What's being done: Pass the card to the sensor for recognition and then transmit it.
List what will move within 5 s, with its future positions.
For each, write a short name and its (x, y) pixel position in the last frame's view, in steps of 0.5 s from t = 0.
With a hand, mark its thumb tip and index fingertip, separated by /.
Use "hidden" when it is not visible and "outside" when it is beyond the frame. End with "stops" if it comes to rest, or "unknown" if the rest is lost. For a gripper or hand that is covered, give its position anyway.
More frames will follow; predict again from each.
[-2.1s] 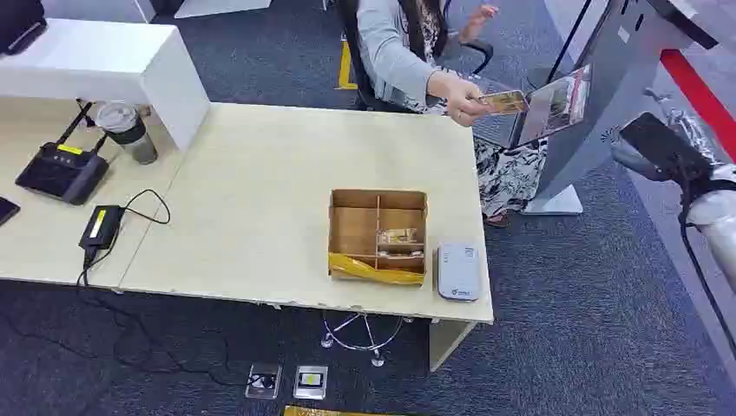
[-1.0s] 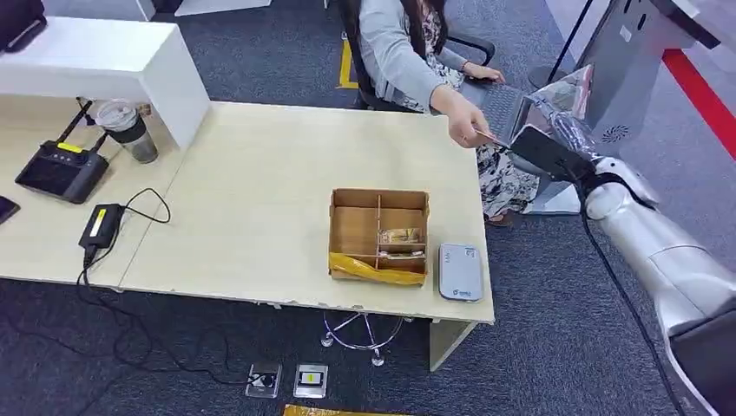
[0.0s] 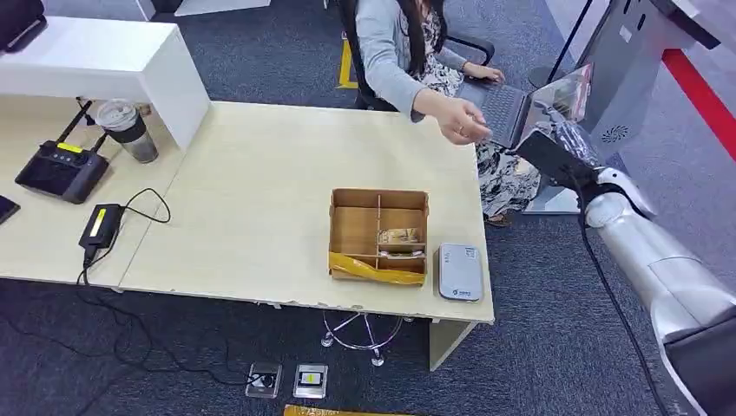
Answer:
orange card: (509, 148) (500, 176) (491, 204) (483, 229) (479, 242) (474, 252) (468, 260) (465, 262) (471, 257) (467, 260) (463, 264)
grey laptop: (527, 110) (532, 111) (537, 111) (538, 111) (525, 107) (520, 108) (519, 111) (517, 111) (513, 109) (497, 94) (480, 79)
robot hand: (508, 151)/(535, 103) (499, 177)/(518, 134) (490, 204)/(501, 165) (482, 228)/(487, 191) (478, 241)/(482, 200) (472, 250)/(474, 208) (466, 256)/(463, 214) (463, 258)/(461, 217) (468, 255)/(468, 215) (465, 257)/(465, 218) (461, 260)/(463, 221)
human hand on the left: (484, 121)/(490, 133) (484, 121)/(487, 134) (484, 121)/(483, 134) (484, 120)/(481, 134) (483, 118)/(481, 134) (483, 117)/(481, 133) (483, 117)/(481, 133) (486, 119)/(482, 134) (485, 118)/(483, 132) (480, 105)/(486, 121) (475, 91)/(488, 110)
human hand on the right: (488, 78)/(503, 80) outside outside outside (466, 82)/(478, 79) (467, 82)/(480, 80) (469, 81)/(482, 80) (470, 81)/(484, 80) (469, 79)/(483, 78) (469, 68)/(484, 67) (469, 56)/(484, 56)

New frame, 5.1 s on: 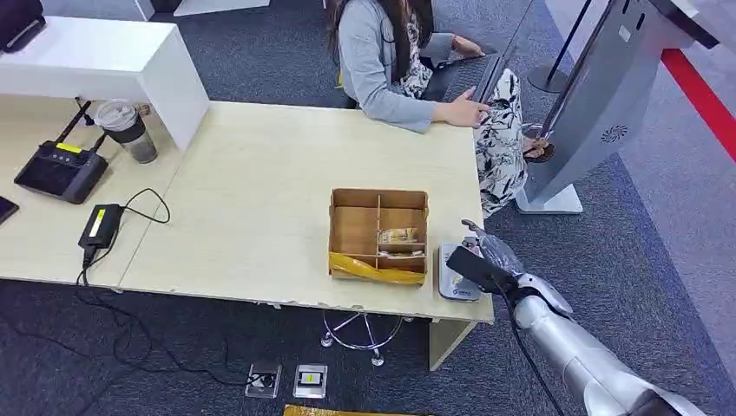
orange card: (462, 264) (473, 263) (483, 256) (494, 247) (515, 159) (487, 120) (465, 120) (457, 123) (438, 129) (434, 145) (437, 150)
grey laptop: (477, 76) (496, 77) (505, 78) stops
robot hand: (460, 261)/(462, 222) (472, 259)/(479, 222) (481, 253)/(491, 216) (490, 244)/(501, 205) (511, 162)/(521, 117) (482, 122)/(490, 69) (461, 120)/(465, 67) (453, 123)/(457, 71) (450, 126)/(444, 71) (460, 130)/(459, 72) (470, 155)/(482, 103)
human hand on the left: (474, 88)/(489, 108) (478, 104)/(488, 118) (478, 109)/(487, 122) (475, 107)/(486, 122) (472, 106)/(483, 120) (470, 103)/(481, 116) (443, 116)/(456, 142) (444, 131)/(453, 153) (431, 124)/(430, 143) (440, 137)/(442, 154) (446, 143)/(452, 159)
human hand on the right: (469, 54)/(484, 54) (467, 64)/(481, 62) (477, 63)/(491, 59) (495, 56)/(509, 49) (498, 56)/(513, 50) (480, 61)/(494, 59) (473, 65)/(487, 65) stops

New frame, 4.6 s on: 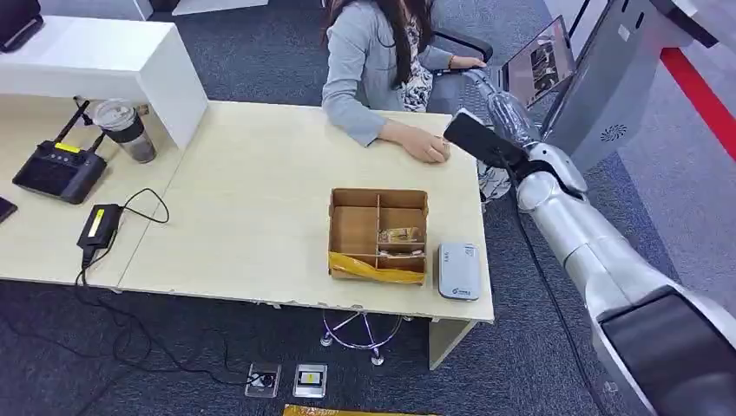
grey laptop: (506, 83) (506, 83) (506, 84) (505, 84) (505, 83) (505, 83) (508, 91) (510, 98) (510, 101) (507, 94) (508, 93)
robot hand: (462, 131)/(463, 72) (471, 161)/(486, 110) (428, 216)/(436, 144) (398, 251)/(407, 179) (390, 252)/(402, 188) (381, 254)/(397, 196) (376, 256)/(389, 202) (376, 261)/(386, 206) (378, 266)/(387, 211) (381, 268)/(391, 214) (385, 269)/(395, 216)
human hand on the right: (471, 66)/(485, 66) (471, 67)/(485, 66) (474, 68)/(488, 67) (471, 67)/(485, 67) (471, 67)/(485, 66) (471, 67)/(485, 66) (473, 72)/(487, 71) (478, 76)/(492, 77) (514, 70)/(532, 64) (513, 66)/(528, 50) (507, 70)/(522, 57)

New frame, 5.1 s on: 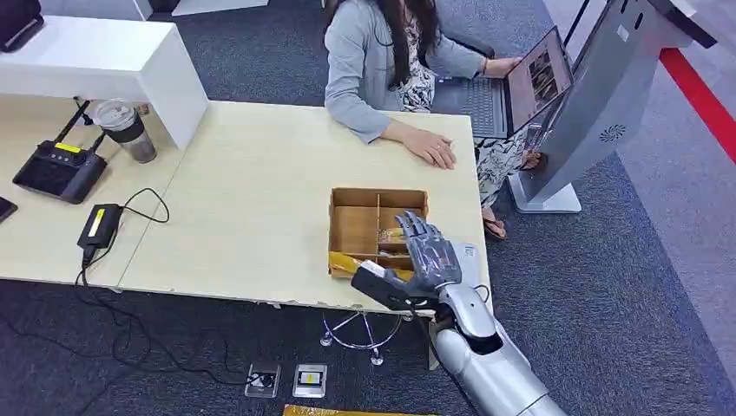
small clear packet: (399, 237) (399, 237) (397, 240) (394, 248) (395, 230) (402, 141) (412, 89) (425, 94) (438, 111) hidden (444, 132)
robot hand: (385, 269)/(396, 216) (388, 270)/(398, 222) (398, 262)/(392, 244) (398, 260)/(391, 253) (398, 241)/(391, 233) (402, 148)/(395, 135) (412, 95)/(406, 79) (427, 102)/(422, 87) (435, 116)/(433, 88) (439, 127)/(425, 75) (514, 119)/(530, 71)
human hand on the left: (451, 142)/(455, 162) (451, 141)/(455, 162) (450, 141)/(455, 162) (450, 141)/(454, 162) (450, 141)/(454, 162) (450, 141)/(454, 162) (438, 127)/(446, 145) (398, 94)/(421, 114) (431, 112)/(441, 125) (443, 115)/(452, 130) (446, 135)/(462, 141)
human hand on the right: (506, 71)/(521, 60) (468, 77)/(483, 77) (469, 74)/(484, 74) (469, 77)/(483, 77) (468, 79)/(482, 79) outside outside outside outside outside (468, 79)/(482, 79)

